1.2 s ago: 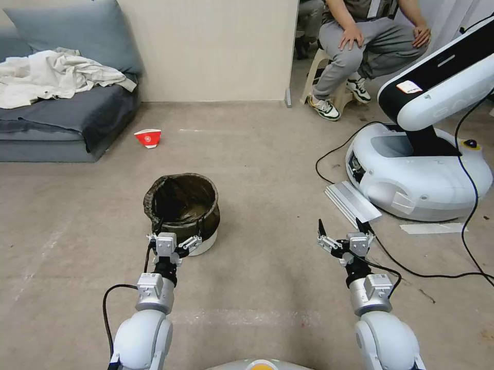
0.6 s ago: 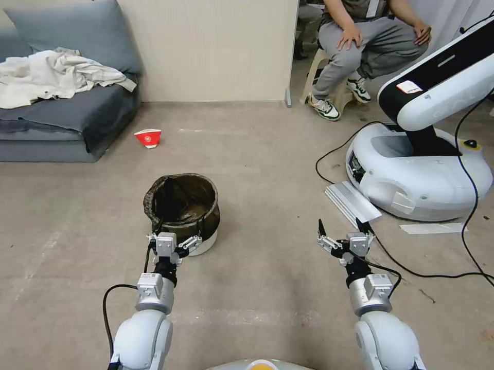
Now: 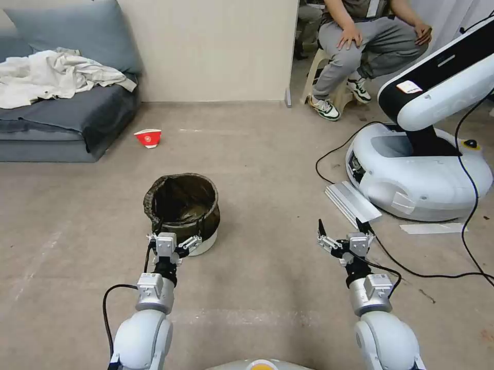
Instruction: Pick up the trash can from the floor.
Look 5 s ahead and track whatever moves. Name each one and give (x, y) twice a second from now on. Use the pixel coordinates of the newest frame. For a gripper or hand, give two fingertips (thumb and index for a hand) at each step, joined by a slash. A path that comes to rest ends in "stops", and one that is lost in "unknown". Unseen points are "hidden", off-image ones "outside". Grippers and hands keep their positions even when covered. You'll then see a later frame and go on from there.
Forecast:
trash can with black liner: (182, 214) (182, 214) (182, 214) (195, 212) (208, 210) (217, 212) (215, 230) (213, 241) stops
human hand on the left: (361, 38)/(358, 47) (361, 37)/(357, 47) (360, 38)/(357, 47) (382, 41)/(378, 49) (403, 43)/(399, 52) (423, 46)/(418, 55) (435, 51)/(430, 61) (443, 55)/(437, 65) stops
human hand on the right: (417, 34)/(417, 43) (424, 33)/(427, 41) (420, 35)/(421, 45) outside outside outside outside outside outside outside outside
robot's left gripper: (164, 219)/(199, 220) (133, 208)/(174, 208) (105, 201)/(154, 202) (104, 207)/(153, 207) (104, 204)/(153, 204) (103, 203)/(152, 203) (101, 203)/(151, 203) (116, 201)/(162, 203) (143, 206)/(181, 208) (164, 211)/(196, 212) (170, 224)/(200, 221)
robot's right gripper: (357, 216)/(320, 217) (371, 210)/(330, 209) (394, 210)/(346, 205) (394, 209)/(346, 205) (393, 210)/(346, 205) (390, 210)/(343, 205) (389, 209)/(342, 205) (389, 206)/(342, 202) (383, 212)/(338, 208) (377, 219)/(334, 215) (375, 224)/(333, 220)

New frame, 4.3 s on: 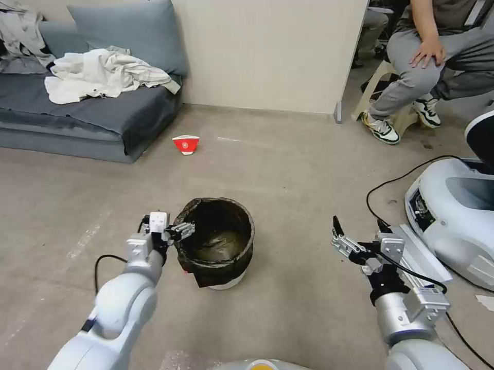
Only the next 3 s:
trash can with black liner: (213, 243) (213, 243) (213, 243) (212, 243) (217, 239) (220, 222) (223, 220)
robot's left gripper: (158, 210)/(193, 213) (170, 216)/(201, 214) (171, 229)/(201, 226) (177, 232)/(195, 230) (185, 225)/(189, 224) (191, 204)/(193, 204) (189, 200)/(191, 200)
robot's right gripper: (380, 216)/(336, 212) (375, 222)/(333, 219) (372, 225)/(331, 221) (371, 225)/(331, 220) (372, 224)/(331, 219) stops

